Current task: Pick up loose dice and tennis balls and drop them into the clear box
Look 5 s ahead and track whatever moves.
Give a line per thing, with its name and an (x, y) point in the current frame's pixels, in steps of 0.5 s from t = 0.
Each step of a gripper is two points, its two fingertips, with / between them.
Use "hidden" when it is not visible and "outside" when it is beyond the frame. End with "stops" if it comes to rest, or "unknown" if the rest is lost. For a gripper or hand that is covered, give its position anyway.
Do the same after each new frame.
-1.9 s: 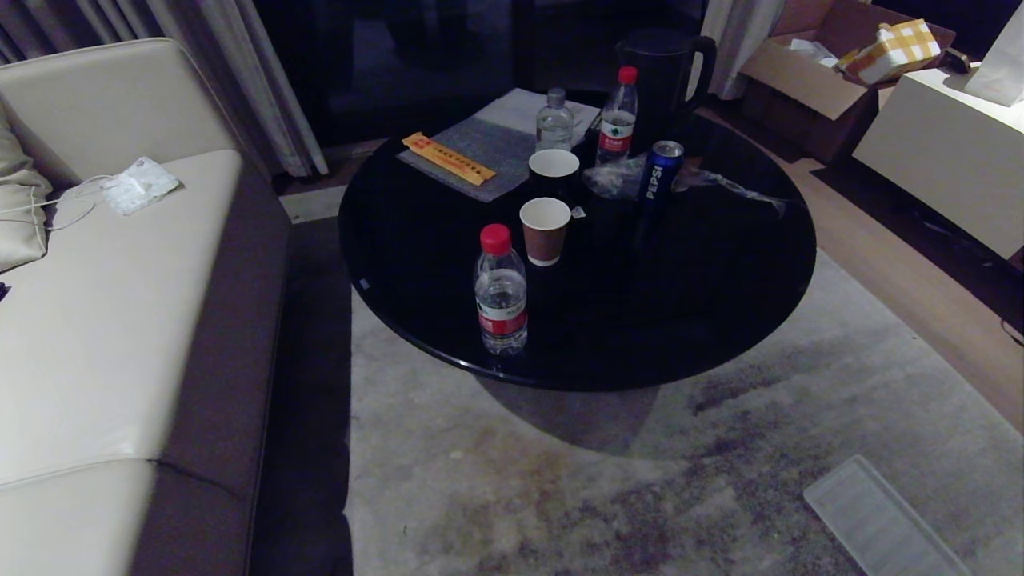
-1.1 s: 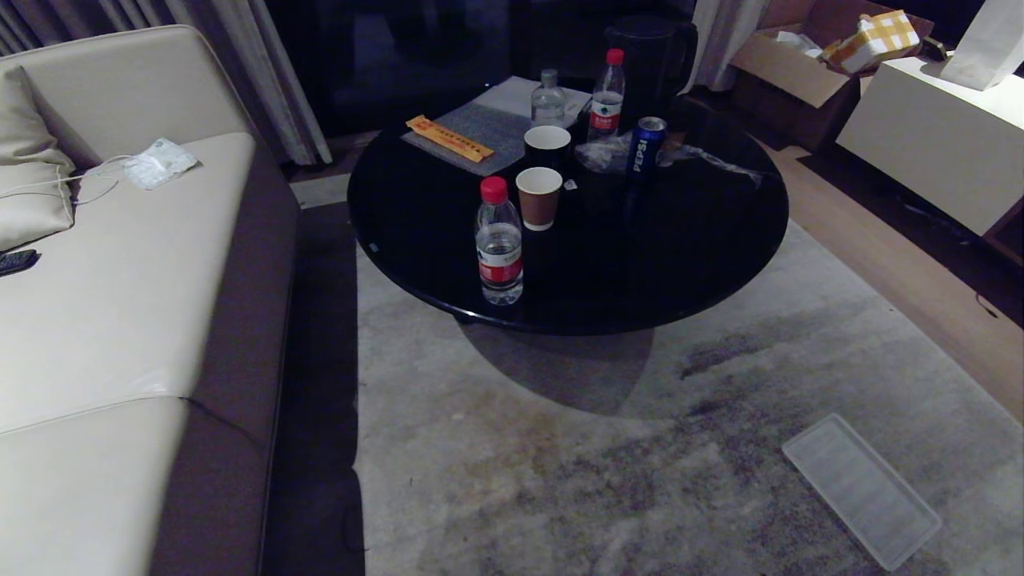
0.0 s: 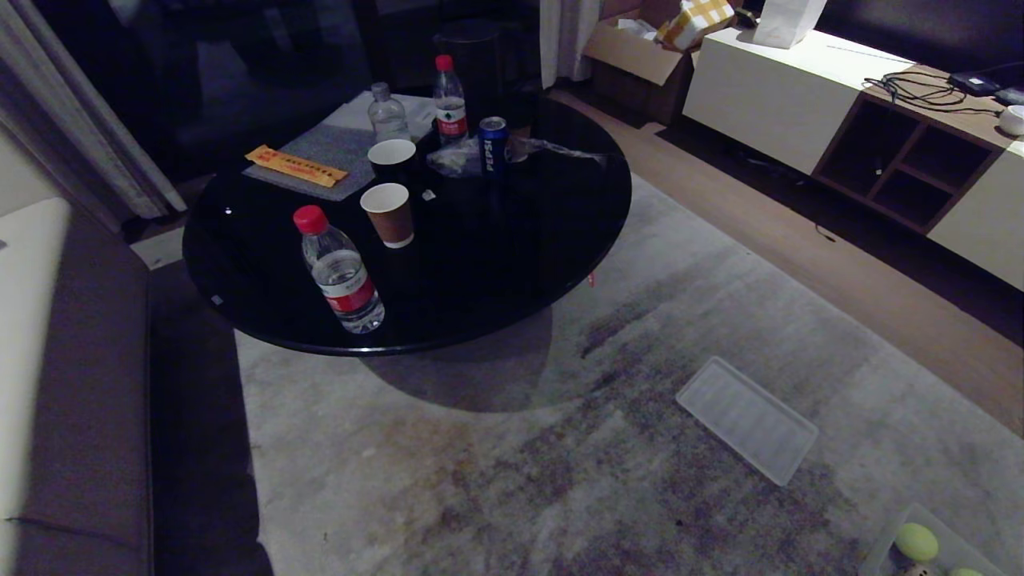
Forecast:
yellow-green tennis ball: (966, 574) hidden hidden hidden hidden (850, 566) (760, 498) (693, 460) (684, 436) (681, 414) (681, 392)
pale pink die: (918, 574) hidden hidden hidden hidden (797, 566) (715, 509) (654, 477) (647, 454) (644, 431) (644, 409)
yellow die: hidden hidden hidden hidden hidden hidden (776, 560) (715, 517) (706, 491) (702, 466) (701, 443)

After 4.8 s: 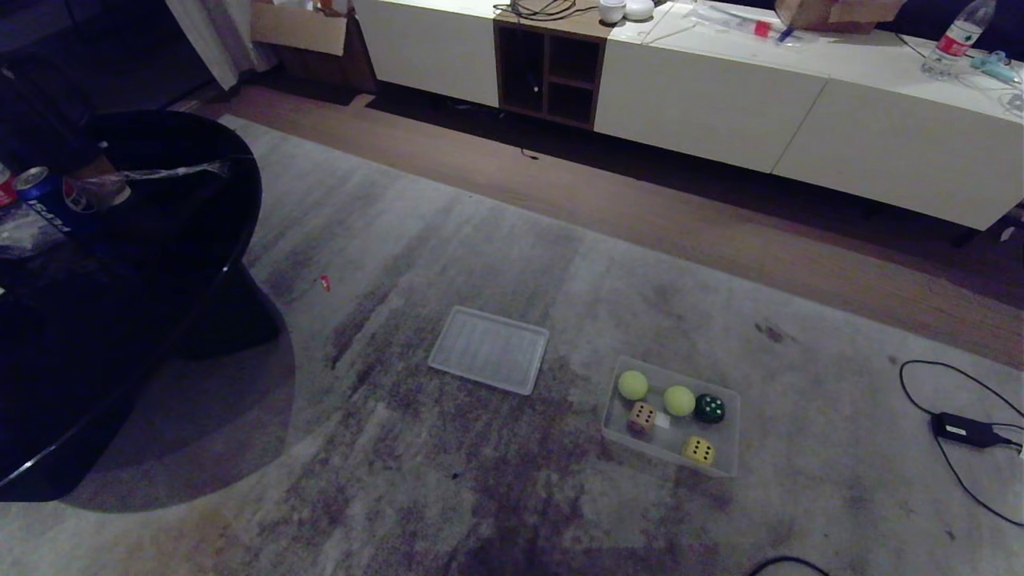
red die: hidden hidden hidden hidden hidden hidden hidden hidden (879, 349) (774, 308) (747, 325)
yellow-green tennis ball: (678, 400) (685, 379) (693, 358) (702, 337) (715, 317) (730, 297) (734, 293) (734, 293) (734, 293) (735, 295) (735, 303)
pale pink die: (642, 418) (647, 396) (651, 376) (659, 357) (667, 336) (679, 318) stops
yellow die: (699, 451) (703, 431) (709, 413) (718, 395) (728, 378) (741, 361) stops
robot's right gripper: outside outside outside outside outside outside outside outside (859, 310)/(898, 326) (747, 295)/(773, 311) (722, 302)/(764, 327)

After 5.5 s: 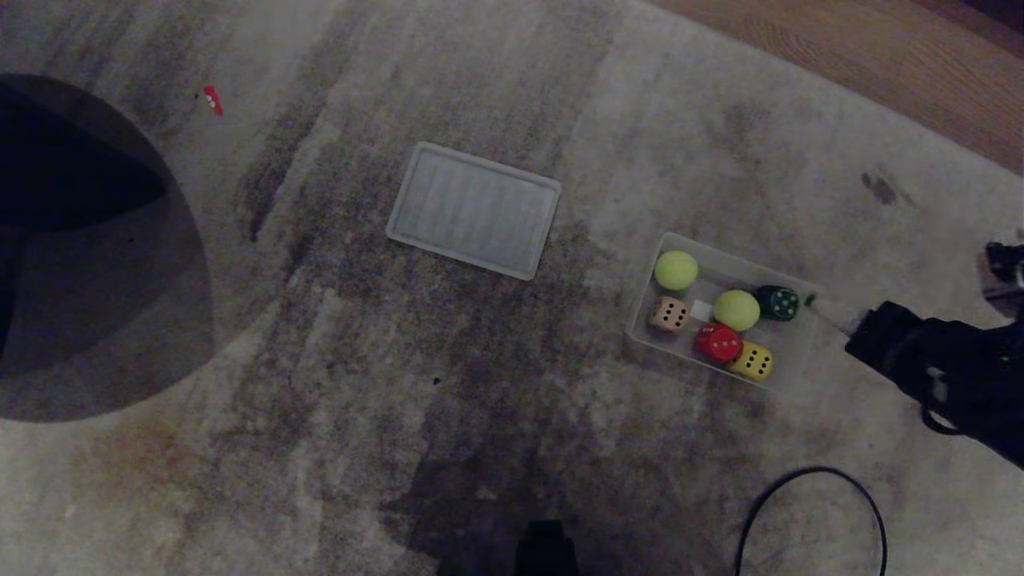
red die: (718, 342) (718, 342) (718, 342) (718, 342) (718, 342) (716, 345) (704, 362) (696, 380) (687, 399) (680, 415) (675, 425)
yellow-green tennis ball: (736, 310) (736, 310) (736, 310) (736, 310) (736, 310) (733, 313) (718, 331) (708, 350) (697, 370) (688, 386) (684, 397)
pale pink die: (669, 315) (669, 315) (669, 315) (669, 315) (669, 315) (667, 318) (658, 336) (650, 356) (642, 376) (636, 392) (634, 402)
yellow die: (750, 360) (750, 360) (750, 360) (750, 360) (750, 360) (748, 363) (734, 379) (725, 397) (715, 414) (707, 429) (702, 438)
robot's right gripper: (810, 311)/(850, 334) (1009, 502)/(1011, 502) outside stops

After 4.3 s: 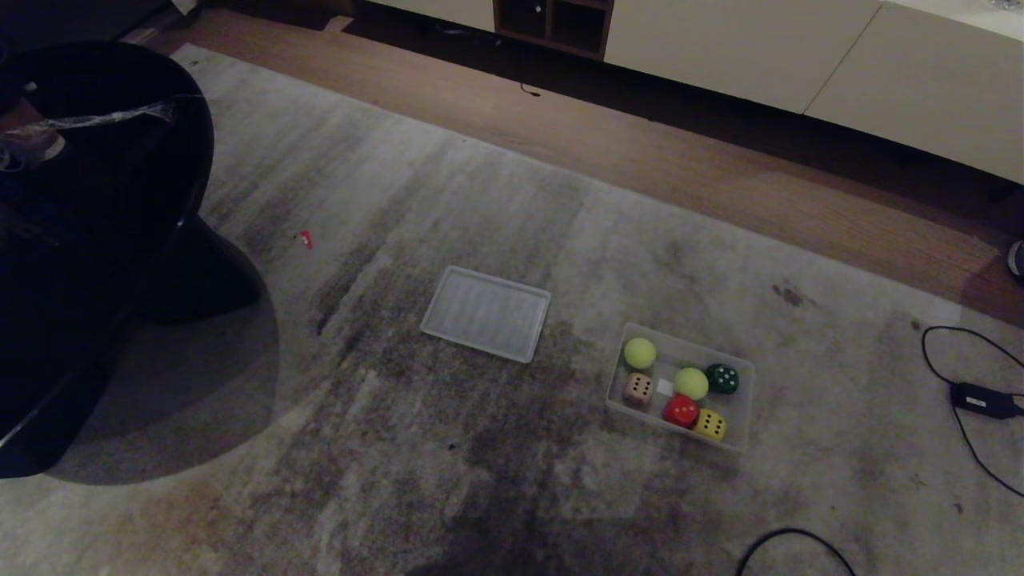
red die: (682, 411) (677, 421) (687, 436) (720, 457) (732, 459) (739, 456) (739, 456) (739, 456) (739, 456) (799, 498) (803, 501)
yellow-green tennis ball: (690, 382) (686, 393) (698, 409) (734, 431) (747, 433) (754, 430) (754, 430) (754, 430) (754, 430) (818, 474) (820, 477)
pale pink die: (637, 389) (635, 399) (647, 411) (681, 427) (692, 428) (698, 426) (698, 426) (698, 426) (698, 426) (757, 459) (760, 461)
yellow die: (709, 426) (704, 435) (714, 450) (748, 474) (762, 476) (770, 474) (770, 474) (770, 474) (770, 474) (829, 522) (831, 525)

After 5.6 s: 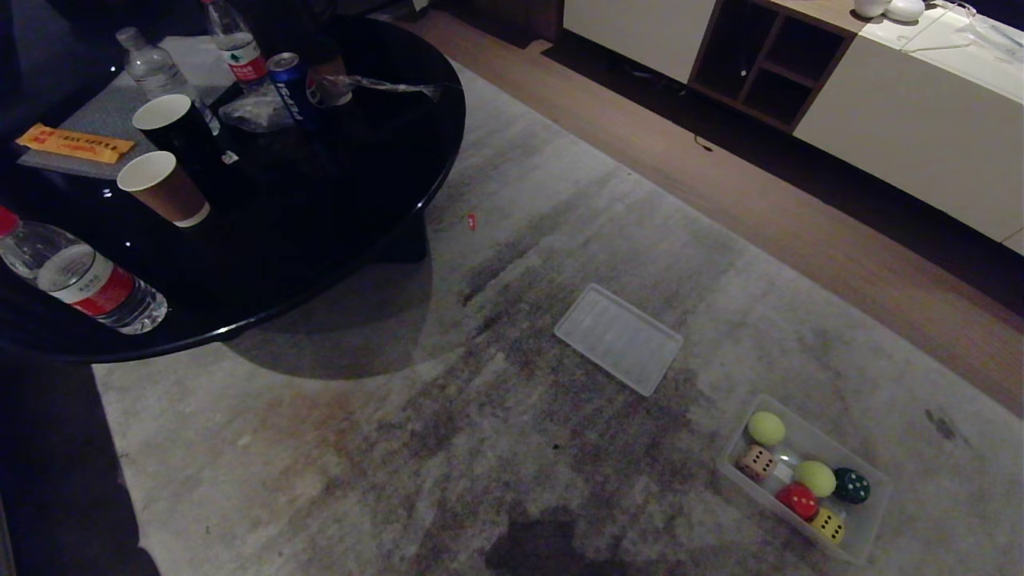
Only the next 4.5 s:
red die: (797, 502) (794, 501) (803, 501) (804, 503) (817, 543) (823, 562) (827, 569) (832, 554) (837, 540) (843, 528)
yellow-green tennis ball: (814, 478) (812, 478) (821, 477) (822, 479) (835, 518) (843, 538) (849, 546) (855, 529) (863, 514) (870, 502)
pale pink die: (755, 464) (754, 463) (760, 461) (761, 463) (773, 501) (779, 520) (784, 527) (791, 509) (800, 494) (808, 483)
yellow die: (826, 525) (823, 525) (834, 525) (834, 527) (846, 566) hidden hidden hidden (867, 568) (872, 557)

